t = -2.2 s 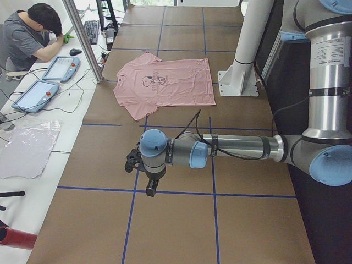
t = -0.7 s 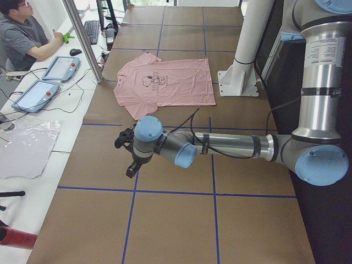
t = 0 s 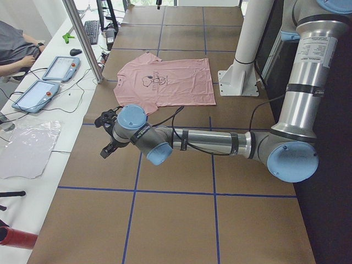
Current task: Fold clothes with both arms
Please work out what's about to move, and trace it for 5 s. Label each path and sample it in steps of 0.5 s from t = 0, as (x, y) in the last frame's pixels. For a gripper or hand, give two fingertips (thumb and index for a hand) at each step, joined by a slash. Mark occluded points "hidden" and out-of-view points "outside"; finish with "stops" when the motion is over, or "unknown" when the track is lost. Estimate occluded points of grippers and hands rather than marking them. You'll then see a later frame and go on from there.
robot's right gripper: (159, 10)/(158, 6) (149, 30)/(150, 25) (143, 46)/(145, 42) (146, 53)/(147, 49) (147, 54)/(147, 50) (147, 55)/(148, 51) (147, 55)/(148, 52) (148, 54)/(148, 54) (145, 54)/(145, 54) (144, 61)/(144, 61) (144, 66)/(145, 64)

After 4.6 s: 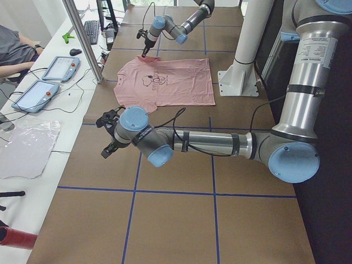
human hand on the left: (34, 62)/(36, 64) (34, 62)/(36, 64) (34, 62)/(36, 64) (33, 62)/(36, 64) (33, 60)/(36, 63) (30, 57)/(33, 60) (25, 52)/(29, 58) (24, 48)/(28, 54) (25, 45)/(29, 50) (25, 41)/(30, 46) (25, 41)/(30, 45)
human hand on the right: (39, 52)/(42, 54) (39, 52)/(42, 54) (39, 52)/(42, 54) (39, 52)/(42, 54) (38, 52)/(41, 53) (32, 49)/(36, 51) (23, 45)/(27, 47) (22, 46)/(25, 50) (23, 49)/(24, 54) (25, 53)/(24, 58) (25, 53)/(24, 59)
robot's left gripper: (108, 154)/(123, 141) (108, 154)/(123, 141) (108, 147)/(124, 135) (115, 139)/(129, 128) (123, 130)/(132, 117) (136, 118)/(139, 108) (137, 118)/(138, 112) (136, 121)/(137, 116) stops
robot's right gripper: (145, 63)/(145, 63) (144, 67)/(145, 63) (139, 62)/(142, 55) (141, 39)/(140, 34) (151, 18)/(149, 14) (154, 15)/(152, 11) stops

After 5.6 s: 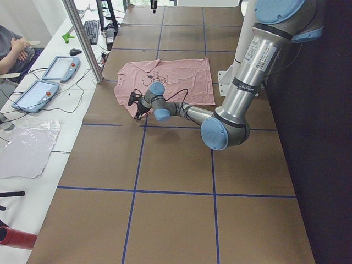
human hand on the left: (25, 41)/(30, 45) (25, 41)/(30, 45) (25, 41)/(30, 45) (25, 41)/(30, 45) (25, 41)/(30, 45) (25, 41)/(30, 45) (25, 41)/(30, 45) (26, 43)/(31, 47) (27, 45)/(32, 49) (29, 47)/(34, 51) (30, 48)/(35, 52)
human hand on the right: (25, 53)/(24, 59) (26, 54)/(24, 60) (26, 54)/(24, 60) (26, 54)/(25, 60) (26, 54)/(25, 60) (26, 55)/(25, 61) (27, 55)/(26, 61) (28, 56)/(26, 62) (29, 57)/(27, 63) stops
robot's left gripper: (136, 118)/(136, 118) (138, 104)/(138, 104) (141, 89)/(141, 89) (137, 87)/(137, 87) (138, 87)/(140, 81) (151, 82)/(155, 73) (175, 81)/(179, 70) (194, 90)/(195, 79) (207, 102)/(207, 94) (212, 105)/(212, 100) (212, 106)/(212, 102)
robot's right gripper: (154, 15)/(152, 11) (154, 15)/(152, 11) (154, 15)/(152, 11) (154, 15)/(152, 11) (154, 14)/(152, 11) (161, 20)/(161, 17) (182, 31)/(181, 27) (197, 44)/(197, 40) (204, 51)/(204, 46) stops

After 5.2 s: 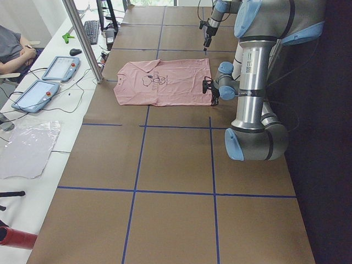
robot's right gripper: (205, 51)/(205, 47) (205, 51)/(205, 47) (205, 52)/(205, 47) (205, 52)/(204, 47) (204, 56)/(204, 51) (202, 62)/(202, 58) (201, 61)/(202, 57) (202, 61)/(202, 57) (204, 62)/(204, 58) stops

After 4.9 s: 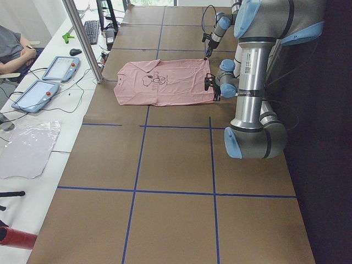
pink printed T-shirt: (164, 83) (166, 81) (171, 77) (172, 77) (167, 79) (165, 80) (163, 79) stops
robot's left gripper: (214, 101)/(214, 100) (215, 97)/(215, 97) (217, 75)/(217, 75) (213, 62)/(213, 62) (188, 70)/(188, 70) (166, 81)/(166, 80) (149, 88)/(149, 88) (135, 99)/(138, 93) (137, 98)/(142, 89) (159, 100)/(163, 89) (177, 102)/(178, 96)
robot's right gripper: (205, 60)/(205, 60) (205, 57)/(205, 57) (211, 35)/(211, 35) (209, 26)/(209, 26) (191, 34)/(191, 34) (171, 40)/(171, 40) (156, 48)/(156, 48) (143, 56)/(144, 52) (145, 53)/(146, 46) (148, 50)/(149, 43) (148, 50)/(149, 43)

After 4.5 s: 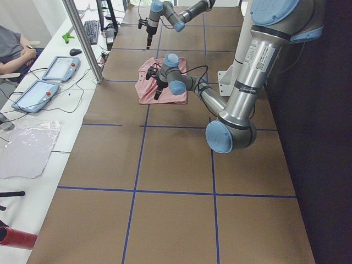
pink printed T-shirt: (162, 81) (162, 81) (162, 81) (162, 81) (162, 81) (161, 81) (161, 82) (160, 82) (156, 88) (149, 96) (145, 100)
robot's left gripper: (158, 100)/(162, 89) (176, 102)/(177, 95) (183, 104)/(184, 97) (184, 103)/(185, 99) (184, 103)/(185, 98) (184, 103)/(185, 99) (184, 102)/(184, 100) (181, 100)/(181, 100) (161, 109)/(161, 109) (126, 120)/(126, 120) (107, 122)/(108, 122)

